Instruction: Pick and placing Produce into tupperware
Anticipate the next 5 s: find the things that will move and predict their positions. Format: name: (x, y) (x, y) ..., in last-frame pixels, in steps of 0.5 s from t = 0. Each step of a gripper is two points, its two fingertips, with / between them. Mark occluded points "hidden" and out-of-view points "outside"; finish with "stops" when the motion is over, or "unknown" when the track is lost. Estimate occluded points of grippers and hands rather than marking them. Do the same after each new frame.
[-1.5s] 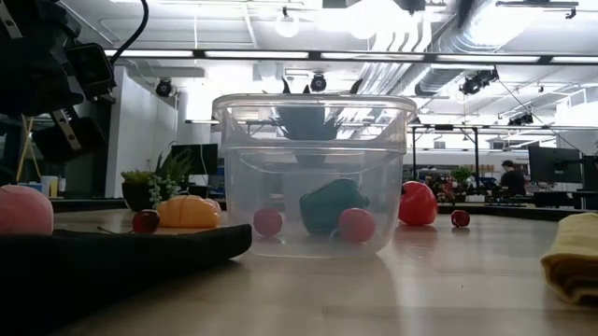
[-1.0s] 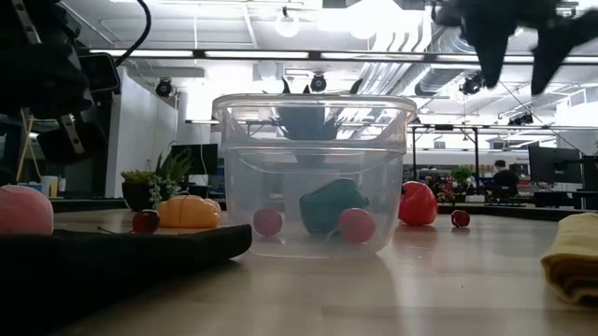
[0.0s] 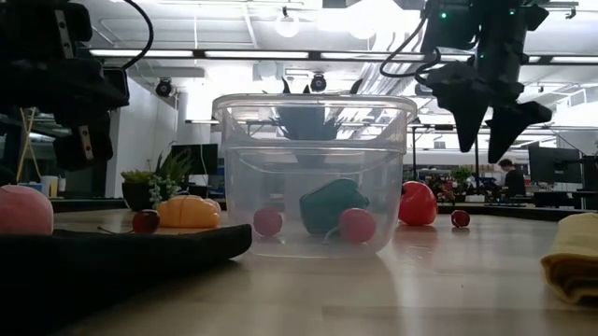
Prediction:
robot's left gripper: (128, 106)/(128, 106) (132, 108)/(132, 108) (132, 108)/(132, 108) (124, 104)/(124, 104) (118, 100)/(118, 100) (117, 100)/(117, 100) (115, 99)/(115, 98) stops
robot's right gripper: (463, 153)/(489, 164) (464, 153)/(487, 164) (446, 180)/(475, 187) (391, 174)/(419, 182) (385, 179)/(413, 182) (390, 181)/(419, 182) (394, 182)/(423, 182) (399, 187)/(429, 187) (392, 188)/(422, 189) stops

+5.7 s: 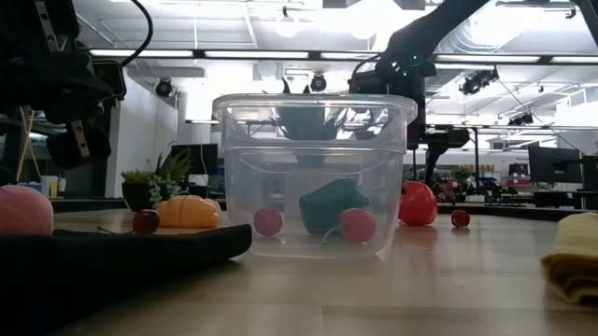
pink peach: hidden hidden hidden hidden hidden hidden hidden hidden (427, 182) (417, 143) (401, 77)
robot's right gripper: (393, 188)/(423, 189) (392, 198)/(422, 198) (393, 201)/(424, 201) (393, 202)/(423, 202) (394, 207)/(424, 207) (394, 218)/(425, 219) (395, 221)/(426, 221) (398, 221)/(423, 221) (412, 210)/(428, 210) (419, 155)/(434, 156) (385, 74)/(397, 84)

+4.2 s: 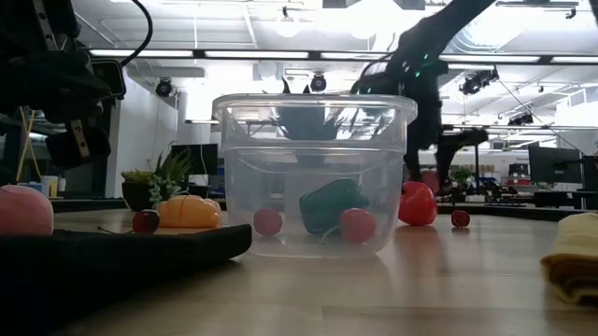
pink peach: (427, 182) (410, 116) (394, 51) (374, 20) (350, 42) (326, 63) (317, 88) (314, 114) (310, 180) (308, 220) (306, 221)
robot's left gripper: (110, 96)/(110, 96) (110, 96)/(110, 96) (119, 100)/(119, 100) (128, 106)/(128, 105) (125, 104)/(125, 104) (108, 95)/(108, 95) (97, 90)/(97, 90) stops
robot's right gripper: (420, 192)/(436, 192) (406, 122)/(419, 126) (373, 48)/(383, 61) outside/(363, 13) (340, 28)/(348, 51) (313, 55)/(324, 72) (308, 102)/(324, 113) (302, 128)/(321, 139) (288, 127)/(318, 143) (343, 84)/(362, 89) (386, 91)/(402, 92)

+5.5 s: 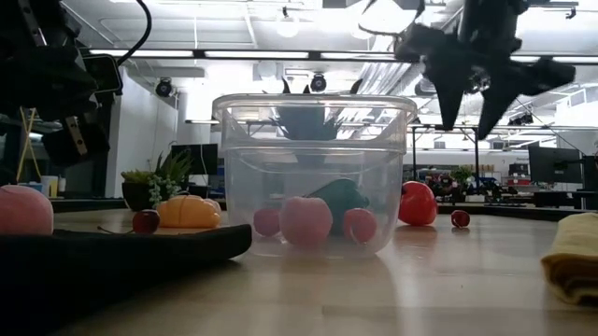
robot's right gripper: (447, 133)/(476, 141) (448, 156)/(476, 159) (440, 183)/(467, 187) (445, 188)/(474, 191) (445, 207)/(475, 209) (450, 208)/(480, 210) (449, 216)/(479, 219) (452, 216)/(473, 219) (449, 216)/(470, 218) (447, 215)/(468, 218) (444, 221)/(465, 224)

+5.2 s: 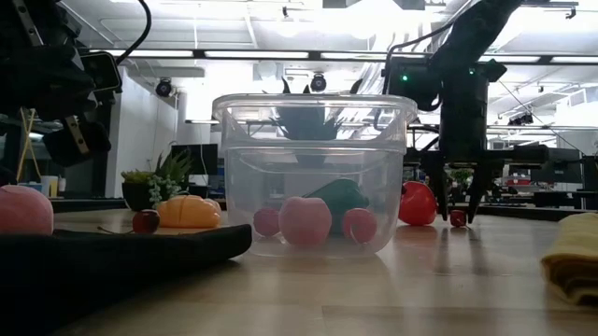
dark red cherry: (458, 218) (458, 218) (460, 218) (466, 217) (457, 196) (438, 163) (395, 109) (342, 45) (324, 36) (317, 84) (322, 120)
robot's left gripper: (93, 89)/(93, 88) (93, 89)/(93, 89) (93, 89)/(93, 89) (93, 89)/(93, 89) (93, 89)/(93, 89) (94, 89)/(93, 89) (93, 89)/(93, 89) (106, 94)/(106, 94) (107, 95)/(107, 95) (107, 95)/(106, 95) (93, 89)/(93, 89)
robot's right gripper: (445, 221)/(465, 224) (445, 221)/(466, 224) (449, 222)/(462, 223) (456, 221)/(469, 223) (454, 209)/(466, 211) (441, 170)/(453, 174) (364, 105)/(372, 114) (341, 46)/(346, 59) (317, 40)/(324, 54) (298, 87)/(308, 96) (310, 130)/(320, 138)

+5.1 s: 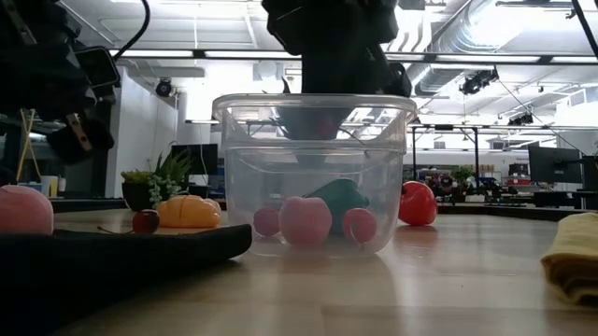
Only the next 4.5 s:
pink peach: (306, 221) (321, 221) stops
dark red cherry: (322, 127) (295, 226) stops
robot's left gripper: (88, 86)/(87, 86) (78, 53)/(78, 53) (96, 15)/(95, 14) (119, 10)/outside outside (118, 68)/(103, 51) (136, 111)/(124, 103) (167, 131)/(155, 120) (156, 169)/(144, 162) (158, 180)/(146, 173)
robot's right gripper: (309, 127)/(319, 136) (258, 87)/(279, 106) (339, 40)/(353, 46) (437, 61)/(450, 72) (474, 96)/(483, 110) (476, 91)/(483, 104) stops

